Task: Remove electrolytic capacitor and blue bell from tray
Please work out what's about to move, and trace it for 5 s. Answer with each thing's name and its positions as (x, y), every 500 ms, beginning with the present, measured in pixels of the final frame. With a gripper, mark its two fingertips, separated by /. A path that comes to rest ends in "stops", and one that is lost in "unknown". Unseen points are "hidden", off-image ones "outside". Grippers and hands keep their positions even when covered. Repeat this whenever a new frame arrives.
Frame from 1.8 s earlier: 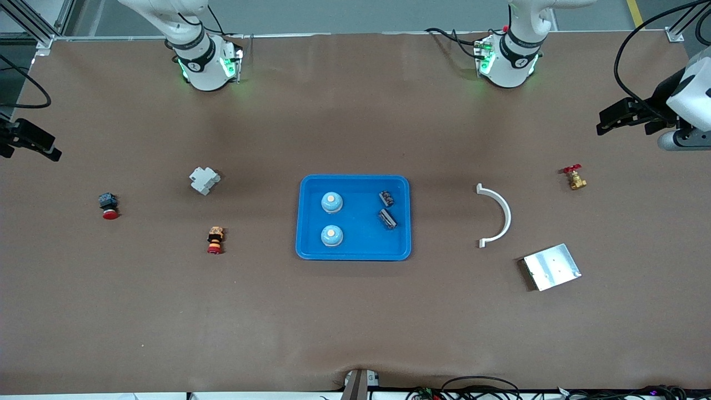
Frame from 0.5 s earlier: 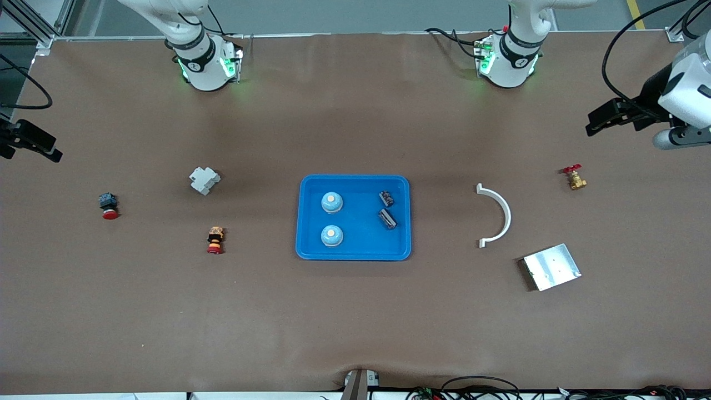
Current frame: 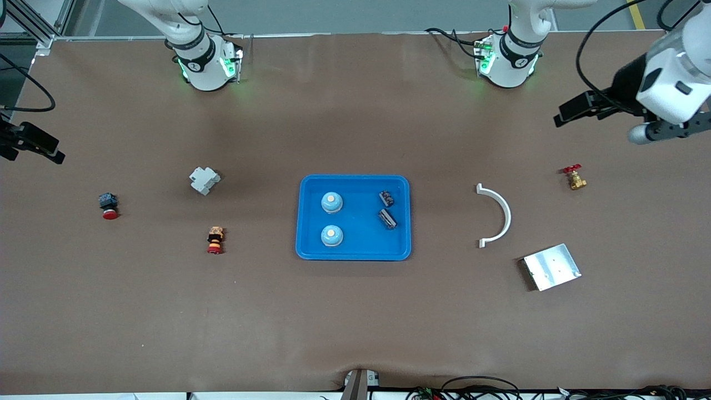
robot's left gripper: (556, 123)/(595, 116) (551, 117)/(589, 108) (631, 108)/(667, 97) (622, 77)/(661, 65) (630, 57)/(670, 45) (635, 108)/(673, 97) (607, 152)/(644, 145) (602, 194)/(636, 186) (551, 211)/(584, 202) (482, 222)/(514, 209) (416, 220)/(446, 205)
robot's right gripper: (18, 157)/(62, 161) (25, 161)/(67, 165) (95, 176)/(130, 185) (136, 191)/(167, 203) (163, 207)/(191, 222) (199, 217)/(225, 233) (223, 232)/(249, 249) (251, 245)/(275, 263) (285, 247)/(306, 266) (310, 235)/(331, 254) (324, 225)/(345, 244)

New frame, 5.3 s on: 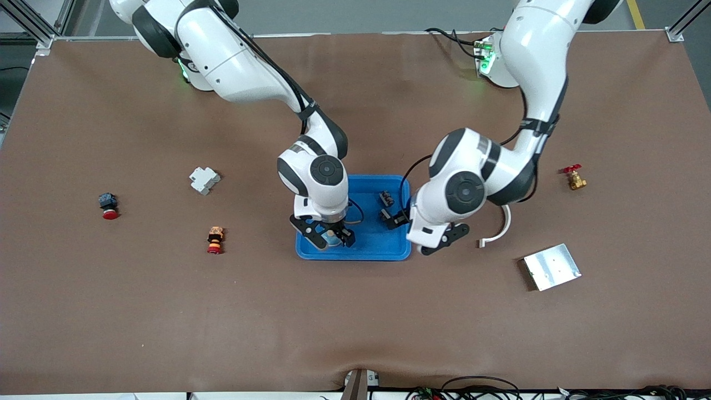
blue bell: (331, 236) (331, 236) (331, 236) (308, 242) (257, 246) (184, 229) (137, 200) (130, 182) (128, 176) (119, 172) (122, 173)
black electrolytic capacitor: (387, 219) (387, 219) hidden hidden hidden hidden hidden (455, 229) (518, 233) (559, 235) (535, 232)
robot's left gripper: (393, 221)/(421, 207) (380, 231)/(406, 216) (373, 238)/(397, 223) (372, 236)/(395, 220) (373, 231)/(395, 215) (378, 229)/(389, 220) (379, 229)/(387, 222) (409, 230)/(418, 223) (529, 243)/(541, 237) (557, 241)/(570, 239) (529, 238)/(541, 238)
robot's right gripper: (323, 225)/(343, 243) (323, 227)/(341, 243) (327, 231)/(342, 243) (311, 232)/(328, 246) (245, 241)/(267, 253) (177, 223)/(202, 232) (124, 192)/(149, 198) (122, 177)/(144, 182) (124, 175)/(144, 179) (110, 171)/(130, 175) (118, 170)/(136, 174)

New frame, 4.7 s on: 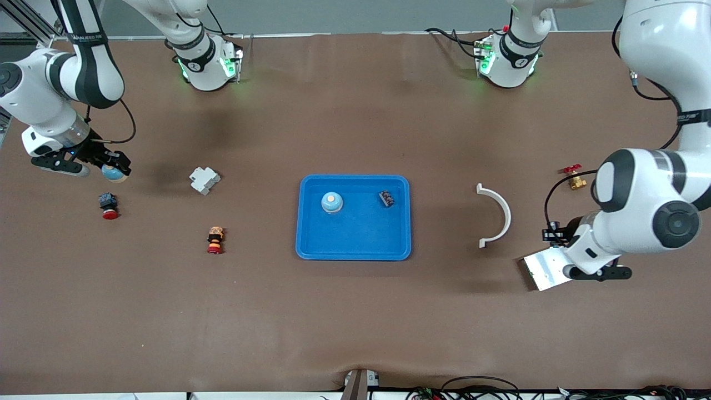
blue bell: (113, 170) (129, 175) (136, 180) (140, 183) stops
black electrolytic capacitor: (550, 234) (523, 230) (521, 226) (519, 224) (520, 225) (520, 226) (520, 227) (525, 228) (527, 228) (528, 228) hidden
robot's left gripper: (546, 238)/(559, 238) (522, 233)/(534, 233) (520, 228)/(532, 229) (519, 227)/(531, 228) (519, 228)/(530, 229) (520, 229)/(531, 230) (519, 230)/(530, 230) (514, 229)/(536, 231) (512, 230)/(541, 232) (522, 232)/(554, 234) (495, 224)/(528, 220)
robot's right gripper: (107, 169)/(127, 173) (124, 174)/(141, 176) (130, 179)/(147, 182) (133, 181)/(150, 184) (134, 183)/(151, 186) (133, 184)/(151, 187) (125, 186)/(150, 189) (107, 184)/(132, 187) (127, 187)/(154, 196) (189, 178)/(216, 193) (244, 173)/(267, 193)

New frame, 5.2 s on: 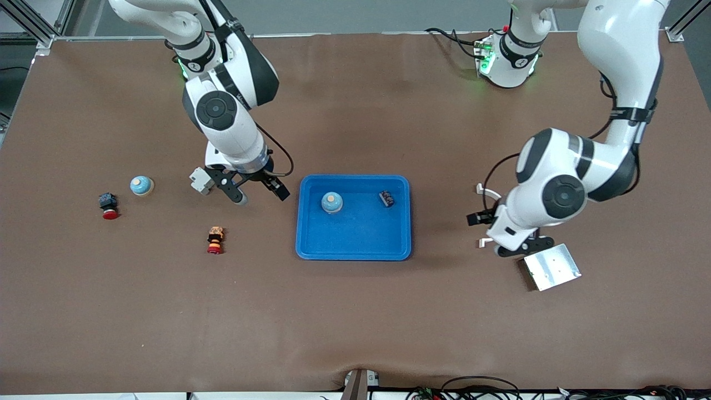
small dark electrolytic capacitor: (387, 199) (387, 199) hidden hidden hidden hidden hidden hidden hidden (402, 211) (448, 210)
robot's left gripper: (474, 220)/(506, 214) (427, 212)/(456, 200) (386, 219)/(412, 204) (375, 212)/(400, 198) (371, 207)/(395, 193) (372, 204)/(396, 190) (374, 201)/(390, 191) (379, 202)/(387, 196) (378, 212)/(386, 206) (412, 214)/(422, 210) (464, 214)/(475, 212)
robot's right gripper: (261, 174)/(282, 196) (288, 179)/(306, 201) (307, 179)/(324, 201) (312, 184)/(328, 206) (319, 185)/(336, 206) (321, 192)/(337, 213) (320, 194)/(337, 214) (321, 194)/(337, 215) (323, 195)/(338, 214) (325, 200)/(336, 214) (317, 204)/(328, 219)

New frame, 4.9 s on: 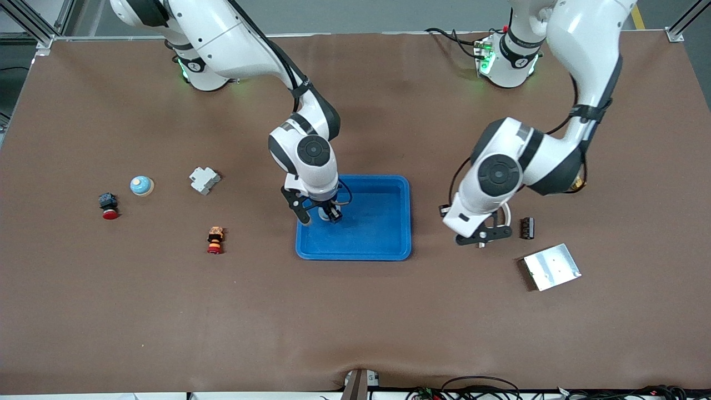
blue bell: (328, 210) (289, 211) (223, 213) (170, 218) (156, 223) (153, 222) (155, 225) (165, 224) (172, 223) (176, 223) (179, 222)
small dark electrolytic capacitor: (444, 210) (472, 208) (471, 208) (471, 209) (469, 212) (469, 213) (469, 213) (469, 216) (479, 220) stops
robot's left gripper: (456, 215)/(468, 213) (479, 213)/(491, 213) (479, 214)/(491, 214) (480, 216)/(490, 217) (476, 218)/(487, 219) (476, 219)/(487, 220) (475, 220)/(487, 220) (467, 221)/(496, 222) (482, 226)/(513, 224) (548, 213)/(584, 211) (601, 185)/(646, 181)
robot's right gripper: (321, 204)/(332, 218) (282, 204)/(297, 219) (219, 208)/(238, 220) (160, 217)/(183, 225) (149, 224)/(170, 229) (139, 222)/(159, 228) (145, 226)/(164, 232) (156, 223)/(174, 229) (163, 223)/(180, 228) (166, 223)/(183, 228) (170, 222)/(187, 228)

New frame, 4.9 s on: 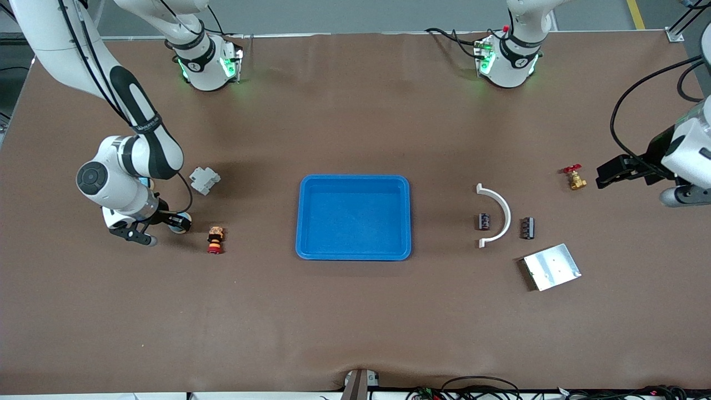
robot's left gripper: (599, 186)/(643, 182) (599, 187)/(643, 183) (600, 187)/(644, 183) (601, 184)/(647, 179) (590, 183)/(636, 180) (582, 182)/(628, 180) (575, 181)/(621, 179) (579, 181)/(626, 180) (593, 183)/(639, 180) (607, 188)/(653, 185) (595, 186)/(638, 184)
robot's right gripper: (170, 222)/(186, 227) (170, 223)/(187, 228) (170, 223)/(187, 228) (171, 223)/(188, 228) (166, 222)/(190, 230) (166, 222)/(190, 230) (162, 223)/(186, 232) (154, 222)/(180, 230) (125, 225)/(155, 232) (70, 218)/(107, 223) (62, 200)/(100, 203)

